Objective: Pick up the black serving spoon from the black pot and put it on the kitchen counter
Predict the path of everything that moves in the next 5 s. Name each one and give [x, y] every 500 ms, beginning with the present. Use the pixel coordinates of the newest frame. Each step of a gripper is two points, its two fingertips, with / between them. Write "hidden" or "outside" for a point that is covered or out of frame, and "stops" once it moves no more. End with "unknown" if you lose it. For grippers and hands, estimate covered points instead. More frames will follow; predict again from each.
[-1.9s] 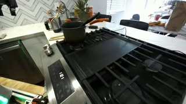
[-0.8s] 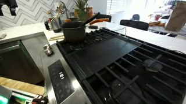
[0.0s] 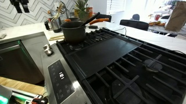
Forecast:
black serving spoon: [83, 25] [83, 25] [83, 25] [83, 25] [83, 25] [83, 25] [83, 25] [83, 25] [83, 22] [79, 15] [75, 10]
gripper: [27, 13]/[21, 13] [44, 10]/[41, 10] [51, 11]/[49, 11] [55, 13]/[55, 11] [66, 17]/[68, 15] [74, 22]/[77, 18] [78, 26]/[80, 23] [80, 28]/[82, 26] [81, 27]/[82, 27] [80, 17]/[81, 16] [76, 9]/[77, 8]

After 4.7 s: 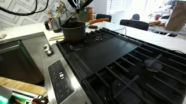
black serving spoon: [78, 12] [74, 10] [71, 7] [67, 4] [60, 3] [58, 8] [61, 15] [63, 21] [66, 27] [67, 31] [68, 35]
gripper: [79, 13]/[80, 12] [74, 8]/[75, 7] [72, 7]/[72, 6] [69, 0]/outside outside [58, 7]/[59, 6] [63, 16]/[63, 15] [63, 22]/[62, 21] [66, 28]/[66, 27] [68, 31]/[68, 30] [72, 30]/[71, 28]

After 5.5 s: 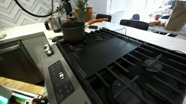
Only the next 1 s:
gripper: [71, 16]/[68, 15] [65, 11]/[63, 10] [57, 14]/[56, 12]

